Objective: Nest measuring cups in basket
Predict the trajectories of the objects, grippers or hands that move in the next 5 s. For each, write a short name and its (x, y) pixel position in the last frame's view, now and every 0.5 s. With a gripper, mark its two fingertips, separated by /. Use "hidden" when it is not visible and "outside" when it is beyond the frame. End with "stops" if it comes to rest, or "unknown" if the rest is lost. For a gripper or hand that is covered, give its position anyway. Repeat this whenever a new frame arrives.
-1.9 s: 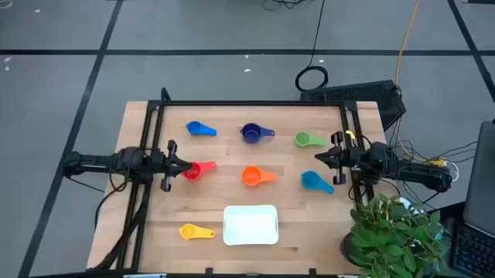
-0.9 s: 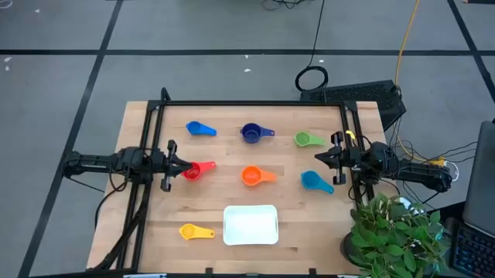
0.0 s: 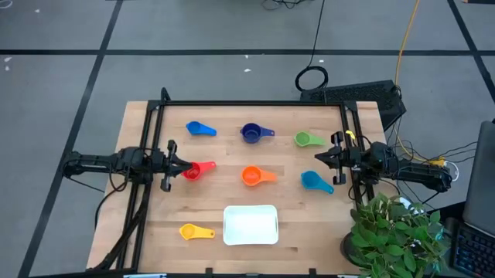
robot's left gripper: (193, 166)/(193, 167) (193, 166)/(193, 167) (193, 166)/(193, 167) (193, 166)/(193, 167) (193, 166)/(193, 167) (192, 164)/(192, 166) (196, 153)/(196, 154) (215, 156)/(216, 159) (234, 152)/(235, 162) (246, 160)/(247, 169) (246, 164)/(248, 173)

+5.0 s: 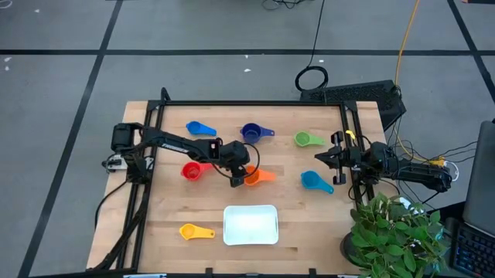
orange measuring cup: (257, 176) (251, 175) (262, 130) (259, 130) (255, 131) stops
red measuring cup: (196, 170) (196, 170) (196, 170) (196, 170) (196, 170) (196, 170) (196, 170) (196, 170) (196, 170) (202, 164) (223, 142)
robot's left gripper: (246, 164)/(248, 173) (248, 162)/(248, 163) (252, 120)/(252, 120) (249, 120)/(249, 121) (249, 121)/(250, 122) (244, 117)/(248, 123) (208, 139)/(210, 145) (185, 160)/(188, 165) (191, 163)/(194, 168) (197, 161)/(197, 162) (216, 131)/(216, 132)

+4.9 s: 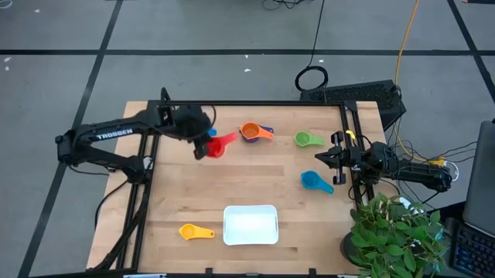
red measuring cup: (218, 145) (242, 129) (254, 127) (254, 127) (254, 128) stops
robot's left gripper: (213, 138)/(213, 138) (239, 121)/(239, 121) (249, 120)/(249, 120) (250, 118)/(250, 118) (250, 120)/(250, 122) (249, 119)/(249, 125) (240, 103)/(240, 110) (229, 103)/(230, 109) (222, 112)/(224, 118) (223, 117)/(225, 123) (223, 118)/(224, 124)
robot's right gripper: (315, 157)/(315, 157) (316, 156)/(316, 156) (316, 153)/(316, 153) (316, 149)/(316, 149) (316, 149)/(316, 149) (318, 148)/(318, 148) (327, 133)/(327, 133) (314, 137)/(314, 137) (310, 157)/(310, 156) (313, 171)/(315, 168) (314, 176)/(316, 173)

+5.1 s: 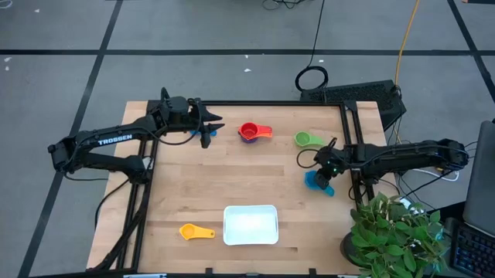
teal measuring cup: (317, 182) (299, 161) (281, 140) (263, 119) (258, 122) (255, 125) (255, 126) stops
robot's left gripper: (223, 118)/(224, 124) (219, 117)/(221, 123) (219, 114)/(220, 119) (216, 107)/(218, 112) (218, 116)/(219, 121) (220, 121)/(221, 126) stops
robot's right gripper: (315, 176)/(316, 174) (302, 167)/(302, 167) (279, 125)/(279, 125) (258, 110)/(258, 110) (251, 114)/(251, 114) (251, 117)/(251, 117) (251, 118)/(251, 118) (251, 121)/(252, 119) (257, 121)/(258, 115) (296, 131)/(298, 126) (303, 136)/(306, 132)

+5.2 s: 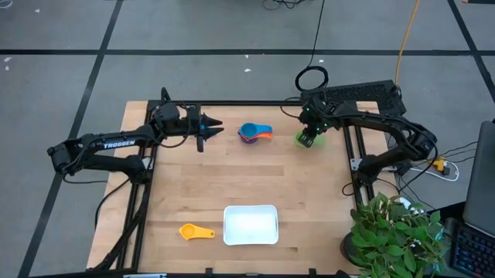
green measuring cup: (308, 139) (308, 139) (306, 139) (288, 121) (278, 115) (275, 118) (271, 118) (263, 110) (255, 121) (255, 126) (256, 130)
robot's left gripper: (223, 123)/(224, 129) (223, 123)/(224, 129) (223, 123)/(224, 129) (223, 121)/(224, 127) (222, 119)/(223, 123) (222, 115)/(223, 119) (221, 113)/(223, 118) (218, 106)/(219, 111) (218, 107)/(219, 112) (218, 108)/(220, 113) (219, 111)/(221, 116)
robot's right gripper: (304, 133)/(307, 129) (303, 136)/(305, 132) (302, 132)/(303, 132) (284, 111)/(284, 111) (273, 107)/(273, 107) (270, 107)/(270, 107) (270, 113)/(270, 113) (262, 104)/(262, 104) (253, 116)/(253, 116) (253, 121)/(253, 120) (253, 124)/(254, 123)

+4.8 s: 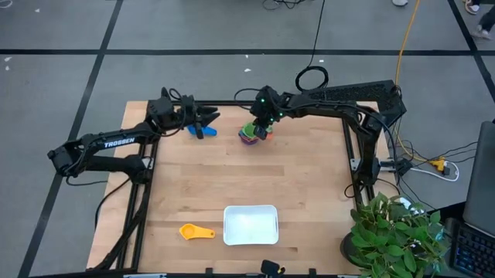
small blue measuring cup: (200, 129) (200, 129) (200, 129) (200, 129) (200, 129) (209, 127) (230, 121) (250, 116) (257, 122) (257, 126) (258, 130)
robot's left gripper: (219, 109)/(220, 114) (220, 112)/(221, 117) (221, 113)/(222, 118) (198, 120)/(201, 124) (196, 129)/(199, 134) (193, 130)/(194, 132) (214, 124)/(215, 124) (251, 121)/(251, 121) (259, 131)/(260, 132) (255, 134)/(255, 134) (254, 133)/(257, 138)
robot's right gripper: (253, 123)/(254, 122) (253, 125)/(254, 122) (260, 118)/(261, 111) (271, 115)/(274, 109) (278, 119)/(280, 113) (278, 120)/(280, 114) (278, 119)/(281, 113) (280, 114)/(284, 109) stops

